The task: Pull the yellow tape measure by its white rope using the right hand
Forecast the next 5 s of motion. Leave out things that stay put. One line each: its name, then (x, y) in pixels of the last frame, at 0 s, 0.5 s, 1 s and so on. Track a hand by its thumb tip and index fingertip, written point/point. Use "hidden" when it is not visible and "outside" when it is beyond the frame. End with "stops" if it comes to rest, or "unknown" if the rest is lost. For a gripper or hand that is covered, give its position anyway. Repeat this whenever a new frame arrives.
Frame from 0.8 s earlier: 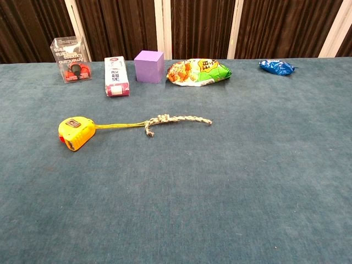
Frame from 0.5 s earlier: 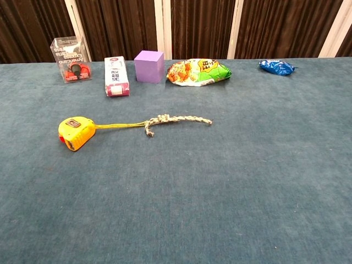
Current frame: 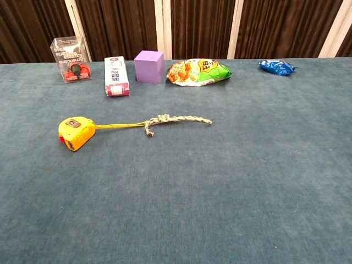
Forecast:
yellow tape measure: (77, 133) (77, 133) (77, 133) (77, 133) (77, 133) (77, 133) (77, 133) (77, 133) (78, 133) (91, 132) (135, 129)
white knotted rope: (173, 119) (173, 119) (173, 119) (173, 119) (173, 119) (173, 119) (173, 119) (172, 119) (174, 115) (189, 104) (231, 91)
right robot hand: outside (305, 80)/(295, 51) (251, 108)/(247, 91) (225, 118)/(224, 105) (213, 124)/(213, 112) (206, 123)/(207, 117) (203, 123)/(205, 119) (202, 121)/(204, 117) (205, 111)/(207, 108) (223, 94)/(225, 91) (267, 76)/(269, 72)

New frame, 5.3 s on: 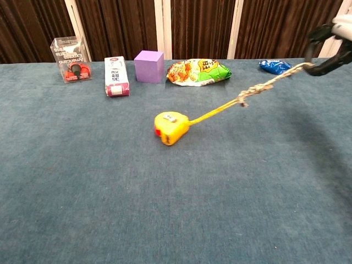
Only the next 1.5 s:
yellow tape measure: (172, 127) (238, 123) (261, 123) (266, 123)
white knotted rope: (268, 85) (335, 78) (348, 85) (346, 110)
robot's right hand: (306, 46) outside outside outside

